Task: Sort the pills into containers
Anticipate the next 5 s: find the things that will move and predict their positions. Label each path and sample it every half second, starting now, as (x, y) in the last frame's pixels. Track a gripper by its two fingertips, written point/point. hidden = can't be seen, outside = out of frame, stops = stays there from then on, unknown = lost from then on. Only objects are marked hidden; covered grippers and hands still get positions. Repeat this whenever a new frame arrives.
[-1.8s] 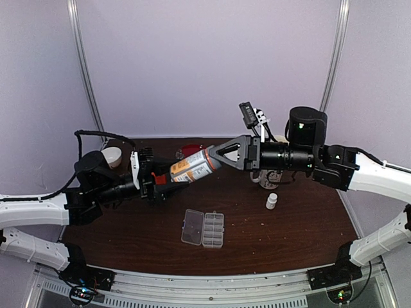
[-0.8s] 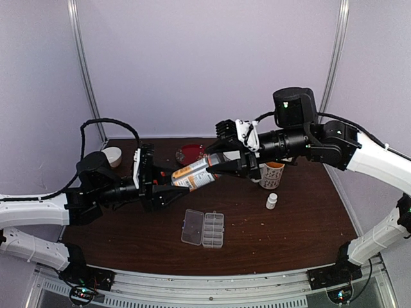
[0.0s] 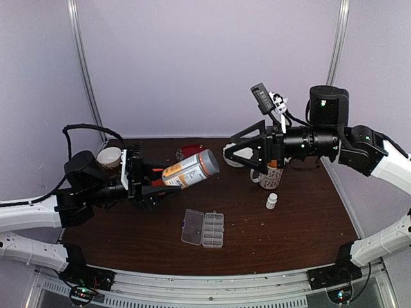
grey pill bottle with orange and white label: (187, 171) (188, 176) (189, 177) (189, 178) (189, 178) (189, 178) (188, 176) (188, 175) (191, 181) (191, 181) (189, 178)
grey bottle cap with orange rim: (208, 162) (209, 169) (209, 170) (209, 171) (209, 171) (209, 171) (209, 170) (210, 168) (214, 175) (214, 175) (212, 171)
robot's left gripper: (177, 168)/(180, 187) (177, 172)/(180, 191) (177, 172)/(179, 192) (178, 172)/(180, 192) (178, 173)/(180, 193) (178, 173)/(180, 193) (178, 173)/(180, 193) (179, 172)/(180, 191) (184, 183)/(182, 201) (179, 173)/(179, 191) (179, 173)/(180, 193)
robot's right gripper: (226, 152)/(233, 139) (219, 158)/(229, 159) (209, 163)/(221, 165) (206, 167)/(216, 168) (205, 177)/(215, 177) (204, 174)/(215, 174) (206, 175)/(213, 174) (211, 182)/(210, 163) (220, 196)/(212, 173) (249, 190)/(249, 136) (228, 162)/(237, 154)

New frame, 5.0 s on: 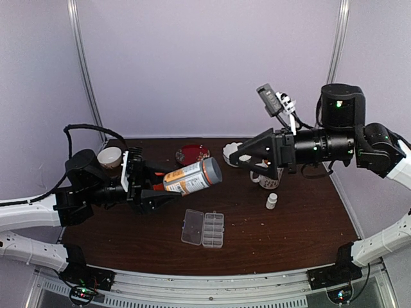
grey pill bottle with orange and white label: (189, 178) (189, 179) (189, 178) (191, 179) (194, 182) (193, 183) (191, 199) (188, 209) (188, 210) (193, 212) (198, 213)
grey bottle cap with orange rim: (212, 171) (211, 172) (211, 171) (214, 173) (228, 176) (248, 165) (257, 170) (249, 187) (246, 193) (244, 199) (244, 201)
robot's left gripper: (179, 173)/(180, 193) (180, 174)/(181, 193) (180, 174)/(180, 193) (182, 175)/(181, 195) (183, 176)/(184, 195) (182, 177)/(184, 195) (181, 201)/(183, 217) (176, 204)/(181, 218) (175, 209)/(181, 222) (181, 209)/(187, 221) (188, 209)/(192, 221)
robot's right gripper: (231, 159)/(239, 149) (208, 171)/(221, 171) (209, 175)/(215, 173) (218, 187)/(212, 164) (236, 187)/(232, 167) (247, 184)/(248, 157) (253, 182)/(259, 170) (245, 193)/(252, 184) (243, 198)/(250, 190) (240, 205)/(248, 198) (240, 206)/(248, 199)

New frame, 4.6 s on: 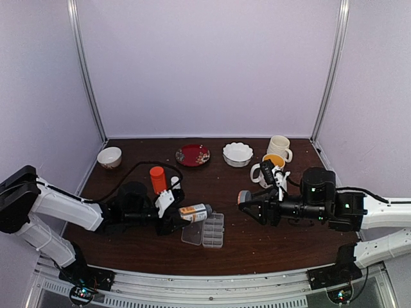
grey pill bottle with orange and white label: (195, 213) (198, 213) (199, 213) (200, 213) (201, 213) (202, 214) stops
grey bottle cap with orange rim: (244, 200) (243, 201) (242, 204) (241, 206) stops
robot's left gripper: (184, 210)/(189, 222) (188, 209)/(192, 221) (190, 209)/(194, 220) (190, 209)/(194, 220) (191, 209)/(196, 220) (192, 207)/(196, 219) (192, 210)/(197, 222) (192, 210)/(197, 221) stops
robot's right gripper: (240, 205)/(248, 198) (239, 207)/(247, 200) (238, 210)/(246, 203) (237, 213)/(245, 206) stops

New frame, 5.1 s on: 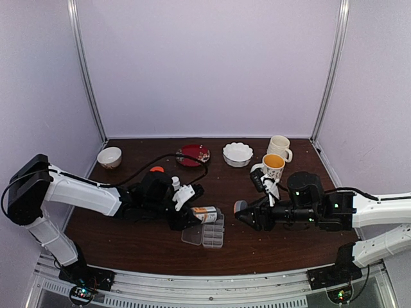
robot's left gripper: (194, 211)/(200, 222) (196, 211)/(201, 222) (198, 209)/(204, 220) (198, 210)/(203, 220) (195, 211)/(201, 222) (196, 211)/(202, 222) (195, 211)/(201, 222) (188, 210)/(194, 221) stops

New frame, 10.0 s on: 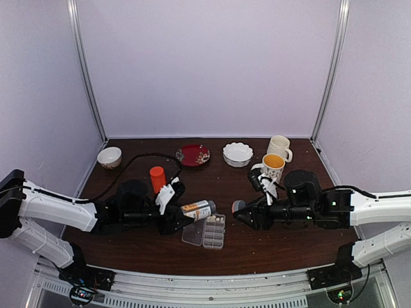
grey pill bottle with orange and white label: (198, 210) (193, 204) (187, 189) (181, 179) (188, 182) (192, 184) (198, 189) (198, 187) (193, 178) (188, 174) (190, 178)
grey bottle cap with orange rim: (239, 208) (238, 200) (238, 175) (223, 166) (220, 169) (216, 174) (221, 181) (221, 180) (216, 172) (210, 170) (210, 178)
robot's left gripper: (186, 209)/(193, 220) (182, 206)/(188, 217) (177, 190)/(181, 202) (173, 177)/(169, 196) (181, 181)/(178, 198) (185, 183)/(183, 200) (194, 191)/(188, 205) (195, 190)/(187, 203) (186, 171)/(184, 191) (181, 169)/(183, 190) (178, 168)/(180, 187)
robot's right gripper: (235, 215)/(243, 208) (234, 210)/(243, 203) (237, 186)/(243, 176) (225, 176)/(225, 163) (222, 183)/(222, 169) (216, 187)/(216, 170) (226, 201)/(221, 177) (223, 201)/(219, 175) (213, 182)/(215, 164) (202, 174)/(211, 178) (200, 171)/(204, 189)

